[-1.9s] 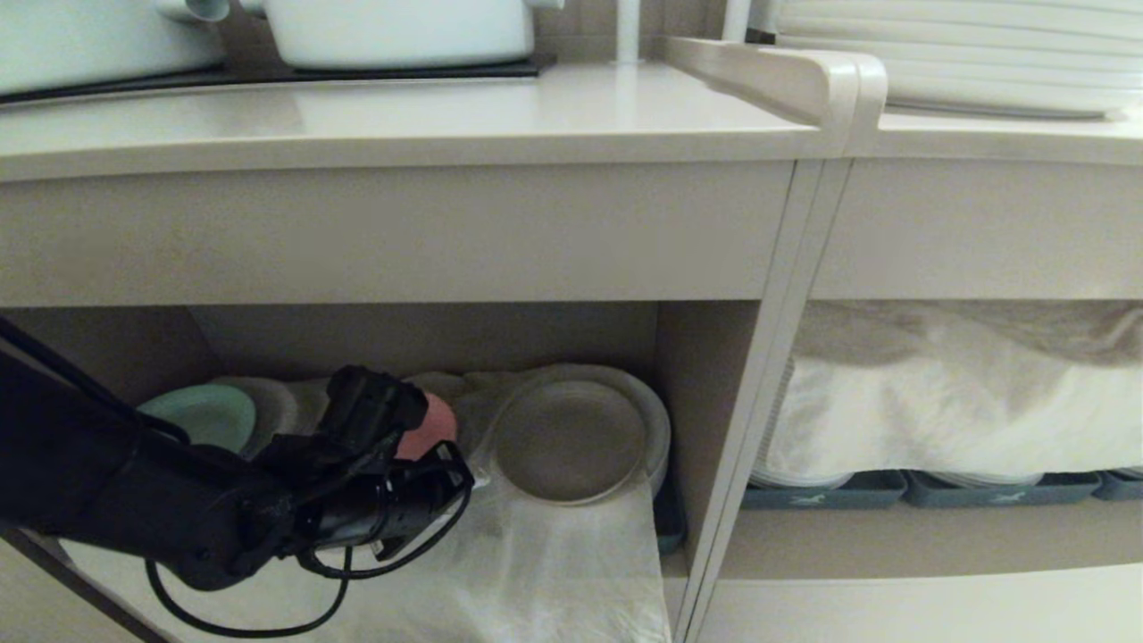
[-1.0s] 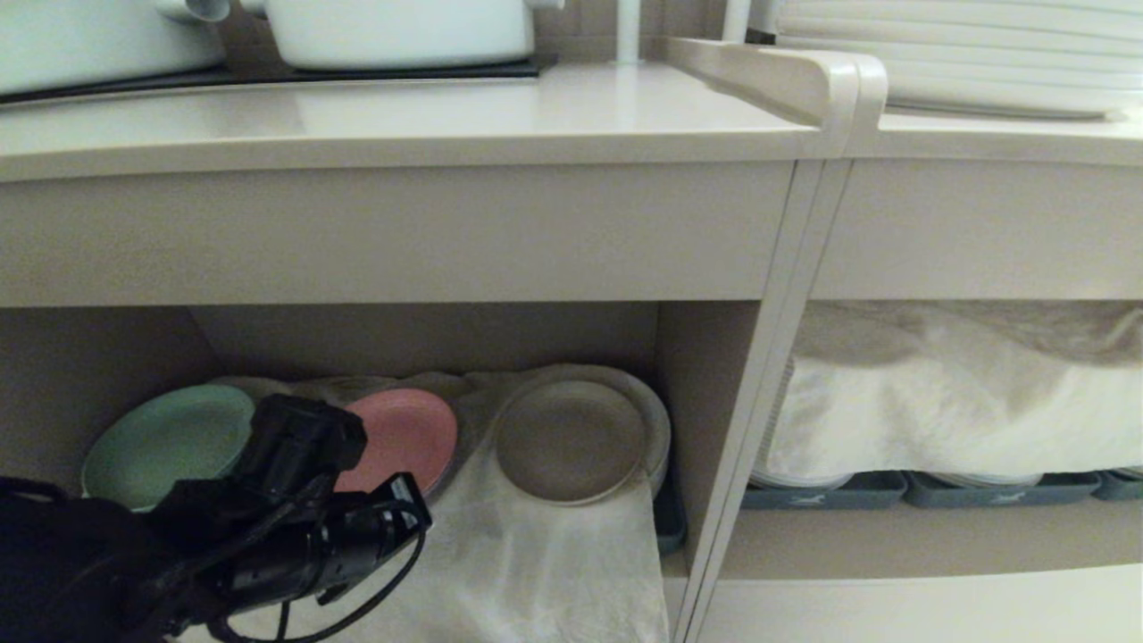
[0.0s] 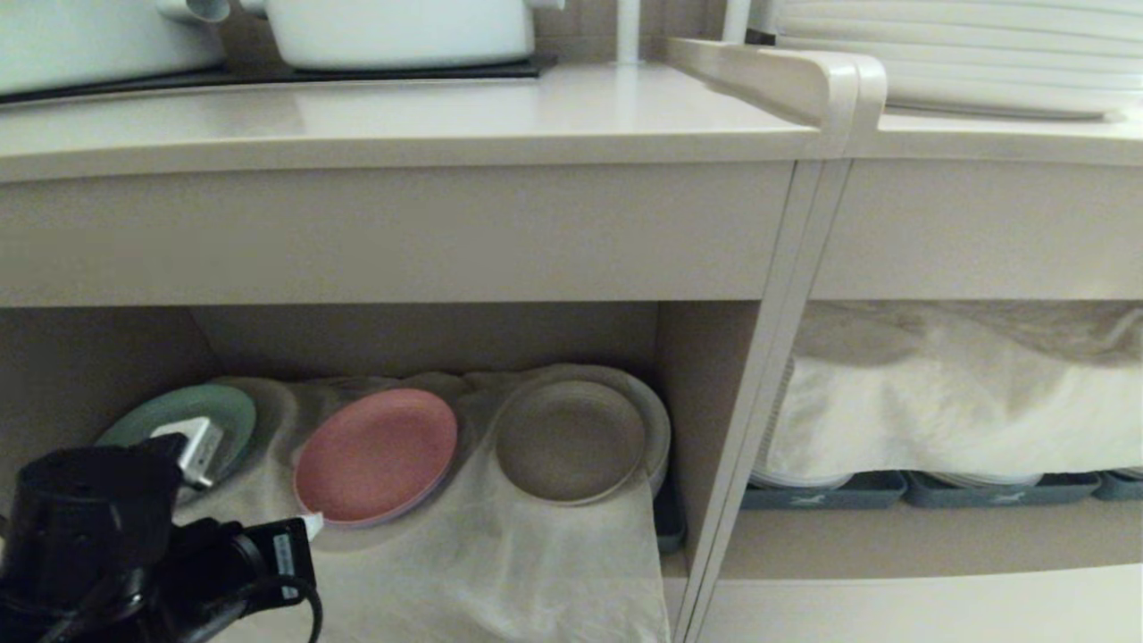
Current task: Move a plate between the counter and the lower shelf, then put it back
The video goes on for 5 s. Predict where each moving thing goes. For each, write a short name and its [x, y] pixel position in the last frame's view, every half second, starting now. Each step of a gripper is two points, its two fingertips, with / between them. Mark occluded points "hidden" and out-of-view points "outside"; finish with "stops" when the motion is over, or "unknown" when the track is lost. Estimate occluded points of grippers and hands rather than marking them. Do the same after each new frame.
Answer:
robot's left gripper: [313, 522]/[316, 521] [268, 499]/[272, 499] [230, 526]/[233, 527] [198, 544]/[201, 545] [173, 626]/[177, 627] outside outside outside stops

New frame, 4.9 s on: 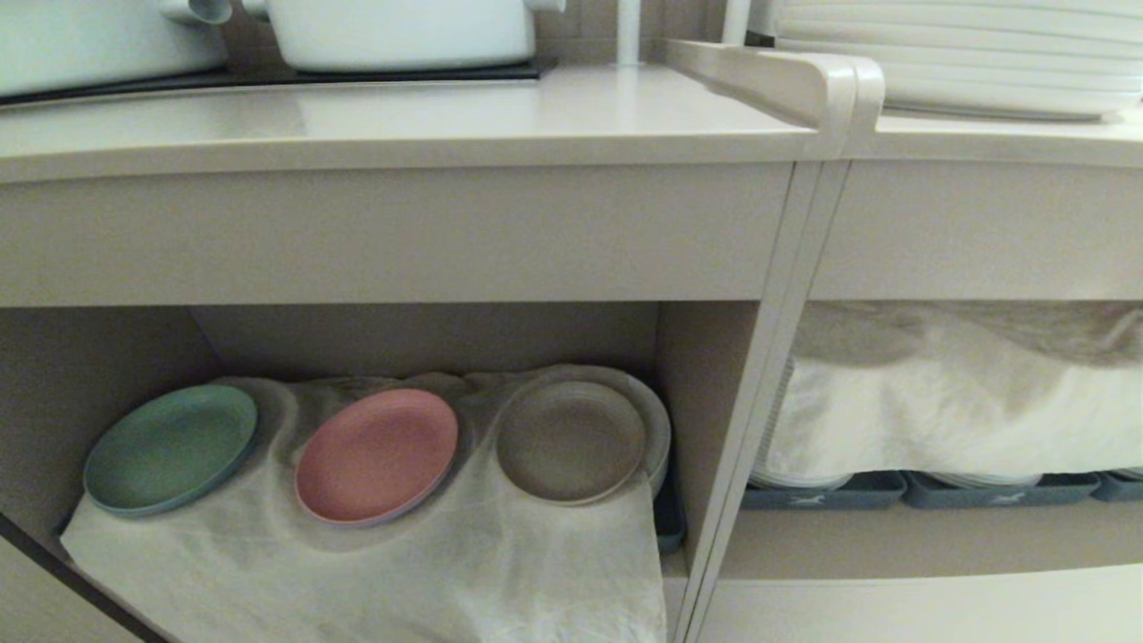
robot's left gripper: outside outside outside outside outside outside outside outside [312, 620]/[314, 620] [416, 549]/[418, 549] [471, 522]/[473, 521]

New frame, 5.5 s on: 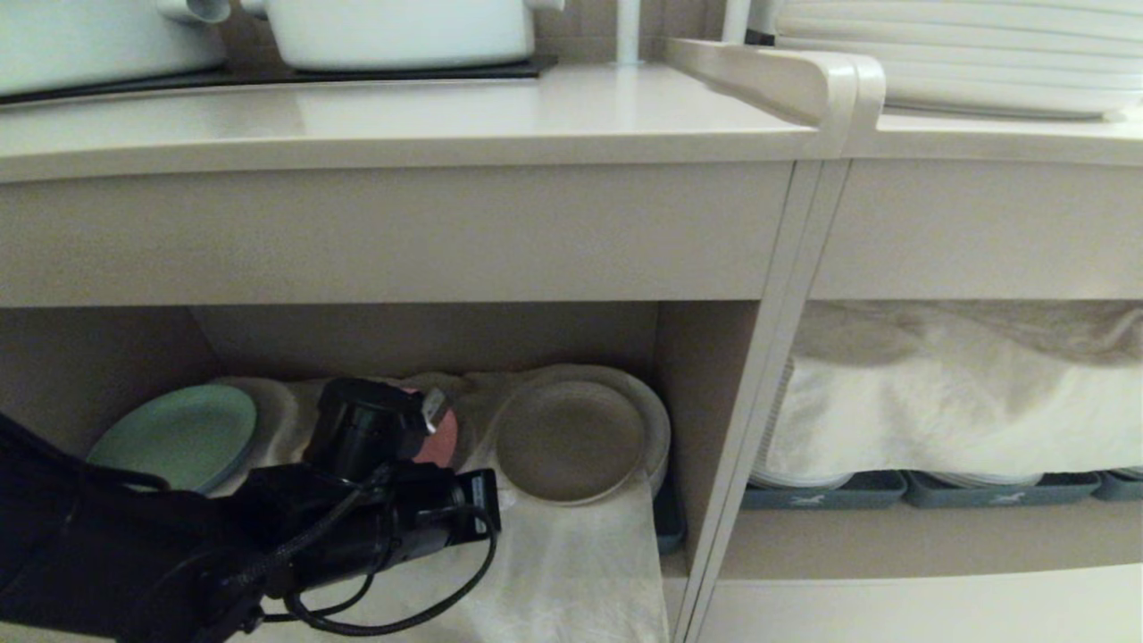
beige plate: [571, 441] [571, 441] [571, 441] [571, 441] [571, 441] [571, 441] [571, 441] [571, 441] [581, 438] [594, 451] [594, 472]
robot's left gripper: [509, 497]/[511, 496] [490, 494]/[523, 484] [483, 481]/[539, 465] [485, 470]/[549, 454] [482, 473]/[548, 456] [483, 472]/[551, 455] [487, 468]/[555, 451] [489, 471]/[557, 454] [503, 469]/[541, 459] [520, 465]/[523, 464] [518, 467]/[521, 467]

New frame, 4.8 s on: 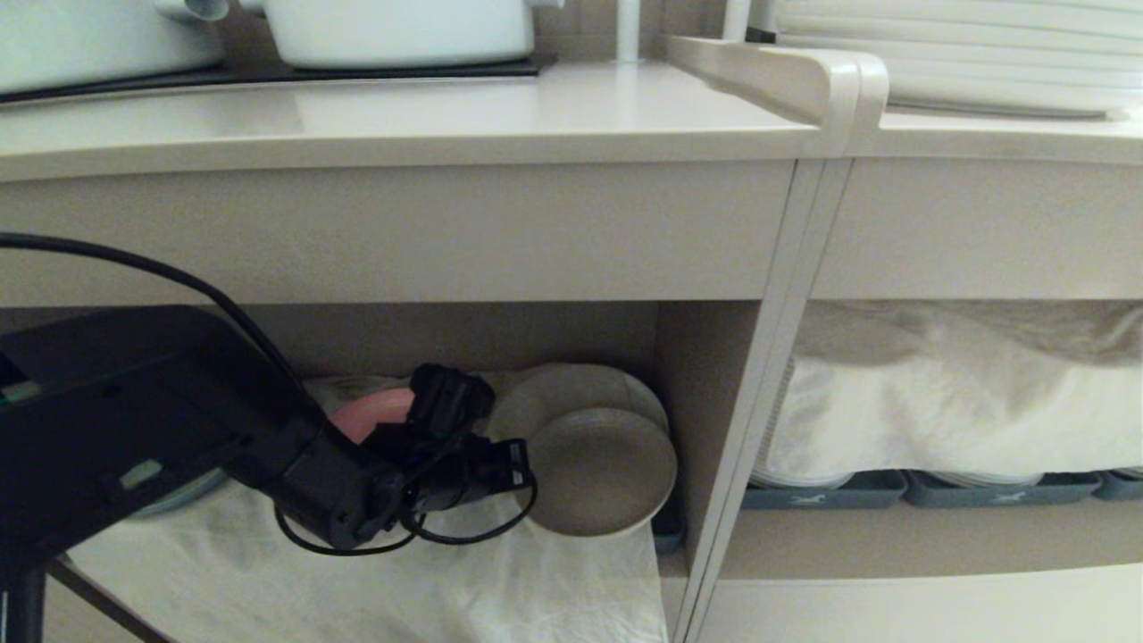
beige plate: [597, 472] [589, 472] [577, 477] [566, 481] [558, 493] [548, 505] [533, 521] [511, 536] [484, 542] [467, 551] [448, 567]
robot's left gripper: [519, 467]/[522, 466] [510, 474]/[513, 473] [493, 477]/[496, 476] [482, 478]/[485, 477] [473, 488]/[476, 487] [465, 487]/[468, 486] [447, 509]/[450, 508] [424, 523]/[427, 522] [389, 526]/[393, 525] [371, 543]/[374, 542] [354, 560]/[358, 558]

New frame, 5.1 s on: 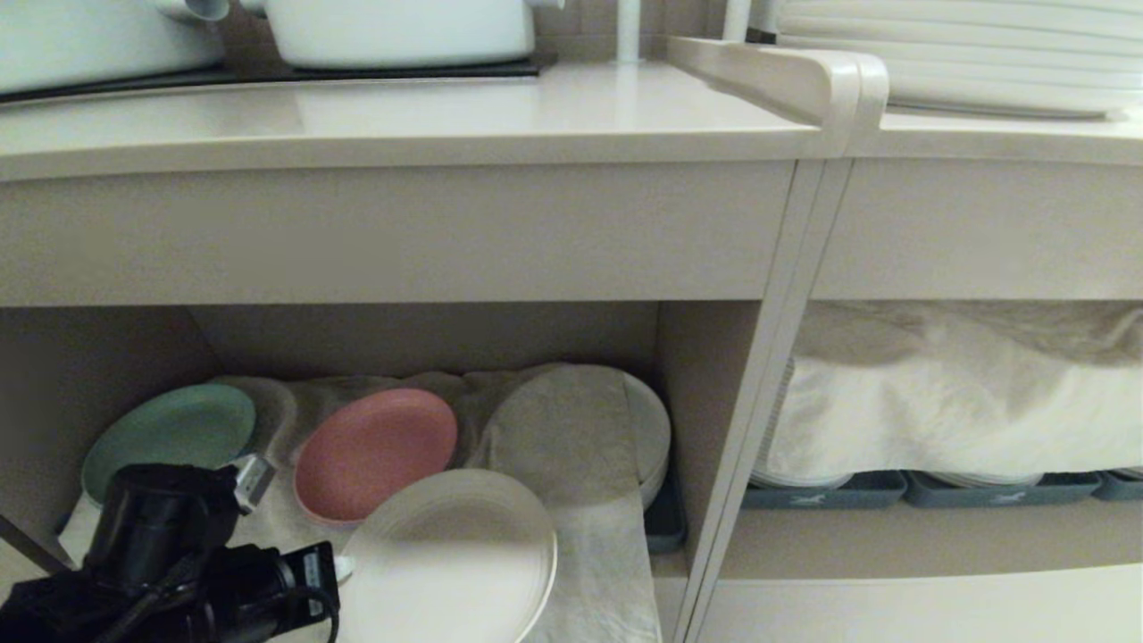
beige plate: [443, 572] [417, 595] [391, 618] [375, 630] [366, 636] [357, 641] stops
robot's left gripper: [345, 564]/[349, 563] [317, 584]/[321, 583] [281, 618]/[285, 617] [267, 633]/[271, 632] outside stops

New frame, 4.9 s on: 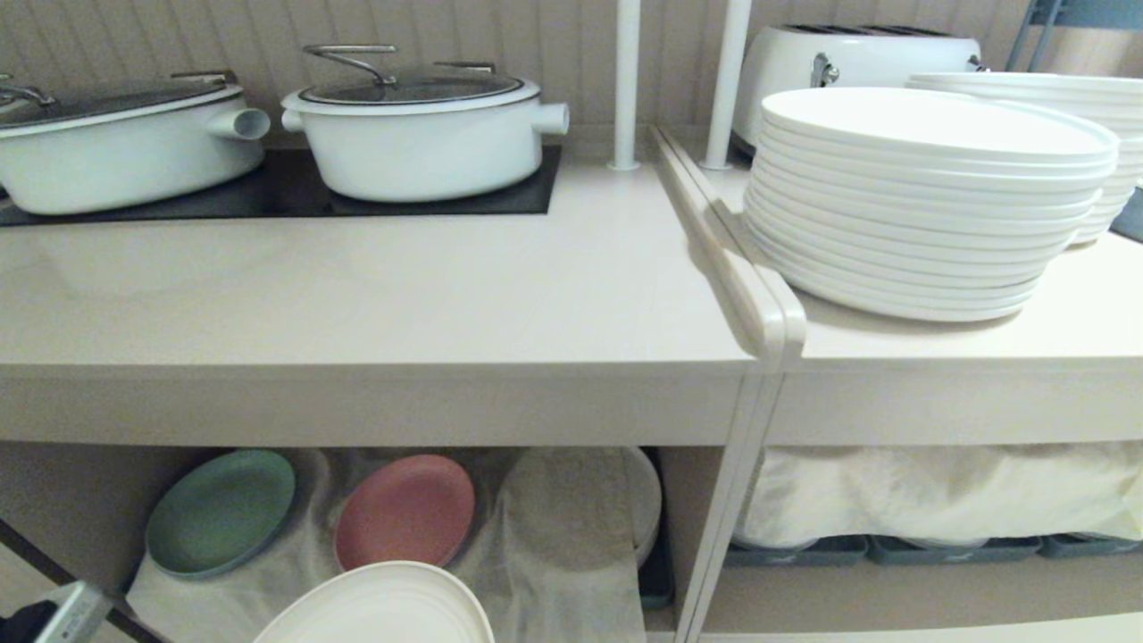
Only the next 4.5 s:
beige plate: [357, 641] [361, 641] [361, 641] [361, 641] [361, 641] [363, 641] [364, 641] [371, 638] [385, 609] [405, 545]
robot's left gripper: outside outside outside outside outside outside outside outside [262, 623]/[266, 621] [304, 528]/[308, 527]

